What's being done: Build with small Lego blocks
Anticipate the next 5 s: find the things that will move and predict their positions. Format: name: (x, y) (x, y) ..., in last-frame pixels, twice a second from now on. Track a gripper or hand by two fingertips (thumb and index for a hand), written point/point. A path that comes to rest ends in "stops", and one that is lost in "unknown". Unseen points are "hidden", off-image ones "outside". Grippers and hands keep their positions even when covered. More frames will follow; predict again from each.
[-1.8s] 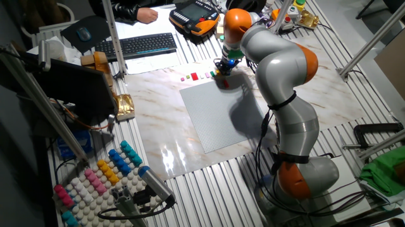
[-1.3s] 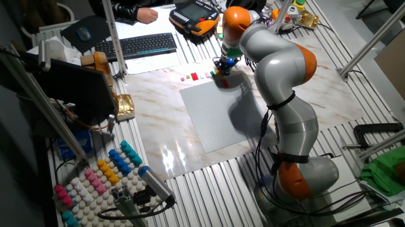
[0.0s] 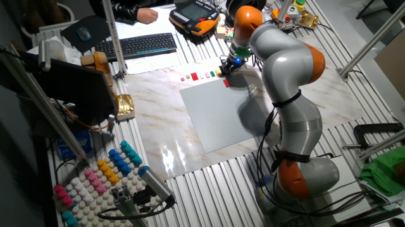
blue Lego brick: (228, 71) (228, 71) (228, 71) (228, 71) (228, 71) (226, 72) (225, 76) (223, 80) stops
robot gripper: (225, 73)/(230, 71) (225, 74)/(230, 73) (225, 74)/(230, 73) (226, 74)/(230, 73) (226, 73)/(230, 72) (225, 73)/(228, 72) (223, 77)/(226, 75) (221, 81)/(225, 80) stops

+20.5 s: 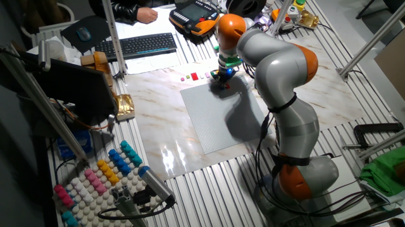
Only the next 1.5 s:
robot gripper: (222, 84)/(225, 83) (225, 74)/(227, 73) (228, 71)/(231, 70) (230, 70)/(232, 69)
human hand: (157, 13)/(156, 18) (157, 12)/(156, 17) (159, 19)/(159, 25) (163, 30)/(162, 39)

